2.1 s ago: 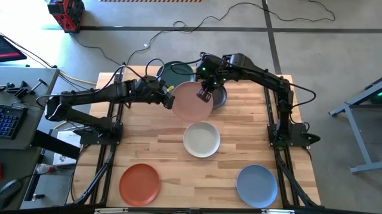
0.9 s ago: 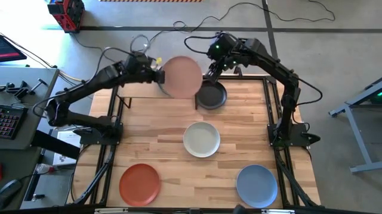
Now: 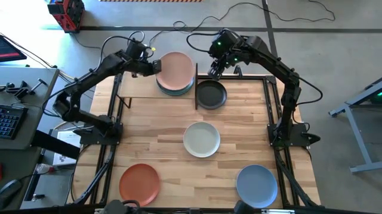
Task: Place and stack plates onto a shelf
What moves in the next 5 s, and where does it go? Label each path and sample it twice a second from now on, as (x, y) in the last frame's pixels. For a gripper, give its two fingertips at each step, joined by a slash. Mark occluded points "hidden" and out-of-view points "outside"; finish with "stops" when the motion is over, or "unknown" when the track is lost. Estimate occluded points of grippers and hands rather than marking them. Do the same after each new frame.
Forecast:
robot's left gripper: (158, 72)/(158, 72) (158, 73)/(158, 73) (157, 73)/(159, 73) (155, 72)/(157, 72) (153, 75)/(156, 74) (156, 76)/(158, 76) (153, 73)/(155, 73) (153, 100)/(155, 101) (154, 117)/(155, 118) (149, 128)/(151, 131) (147, 135)/(148, 137)
robot's right gripper: (212, 67)/(215, 62) (212, 67)/(215, 62) (212, 68)/(215, 63) (212, 68)/(215, 63) (213, 68)/(216, 64) (213, 68)/(216, 64) (213, 69)/(217, 64) (216, 89)/(218, 85) (219, 125)/(221, 120) (213, 149)/(213, 144) (212, 160)/(211, 155)

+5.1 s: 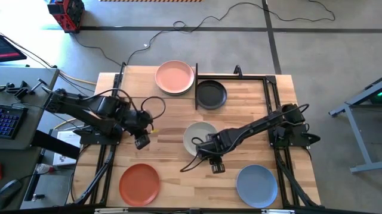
white plate: (202, 140) (202, 140) (202, 140) (202, 140) (201, 140) (199, 140) (191, 135) (186, 130) (182, 125) (180, 119) (180, 118)
robot's left gripper: (147, 136)/(148, 138) (147, 136)/(149, 138) (148, 135)/(149, 138) (148, 135)/(149, 137) (148, 134)/(149, 136) (149, 131)/(150, 134) (150, 126)/(152, 128) (151, 118)/(153, 119) (157, 115)/(159, 116) (159, 116)/(162, 116) (161, 116)/(163, 117)
robot's right gripper: (210, 161)/(209, 156) (210, 160)/(209, 155) (209, 157)/(208, 152) (208, 158)/(207, 153) (207, 156)/(207, 155) (203, 155)/(203, 155) (194, 151)/(194, 151) (194, 145)/(194, 145) (191, 138)/(191, 138) (190, 135)/(190, 135) (189, 134)/(189, 134)

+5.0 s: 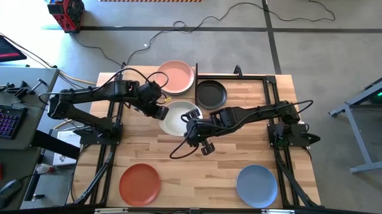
white plate: (180, 118) (181, 117) (177, 123) (171, 116) (158, 95) (143, 73) (135, 68) (138, 72) (140, 75) stops
robot's left gripper: (161, 116)/(163, 117) (162, 114)/(163, 114) (161, 116)/(161, 116) (154, 110)/(154, 110) (140, 92)/(140, 92) (124, 77)/(124, 77) (115, 74)/(115, 74) (117, 78)/(118, 78) (123, 80)/(123, 80) stops
robot's right gripper: (189, 134)/(189, 134) (189, 134)/(189, 134) (194, 133)/(193, 131) (202, 126)/(200, 121) (207, 117)/(205, 112) (212, 107)/(211, 102) (215, 103)/(214, 98) stops

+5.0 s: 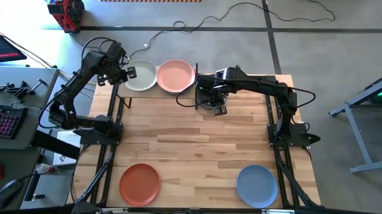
white plate: (140, 75) (140, 75) (139, 75) (139, 75) (139, 75) (139, 75) (140, 75) (141, 75) (141, 76) (140, 77) (141, 85)
robot's left gripper: (122, 83)/(125, 82) (121, 87)/(125, 86) (121, 83)/(124, 82) (132, 77)/(135, 76) (152, 79)/(155, 78) (156, 79)/(159, 79) (156, 80)/(159, 79) (155, 79)/(157, 79) (150, 82)/(152, 82) (153, 84)/(155, 84) (157, 82)/(160, 82)

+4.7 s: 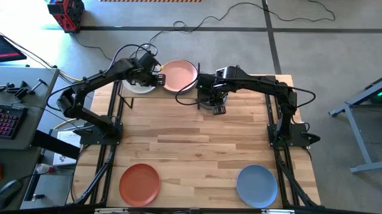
white plate: (140, 78) (142, 88) (143, 92) (143, 91) (142, 87) (141, 86) (141, 86) (141, 84) (141, 80) stops
robot's left gripper: (154, 84)/(156, 84) (157, 82)/(160, 82) (150, 83)/(153, 83) (145, 78)/(148, 78) (143, 73)/(145, 73) (144, 72)/(146, 72) (145, 88)/(148, 88) (144, 86)/(147, 87) (145, 83)/(147, 83) (146, 82)/(149, 82) (146, 98)/(148, 100)

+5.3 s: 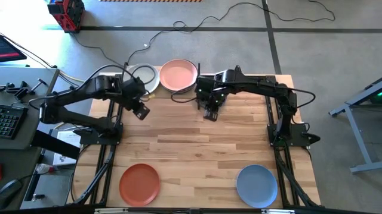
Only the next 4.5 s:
black plate: (211, 95) (211, 95) (211, 95) (211, 95) (211, 95) (211, 95) (211, 95) (211, 95) (214, 94) (221, 93)
robot's right gripper: (208, 111)/(209, 106) (206, 128)/(207, 123) (208, 133)/(208, 129) (224, 132)/(223, 127) (221, 117)/(221, 113) (218, 110)/(218, 106) (218, 110)/(218, 106) (218, 110)/(218, 106) (217, 106)/(217, 105) (219, 106)/(219, 106)

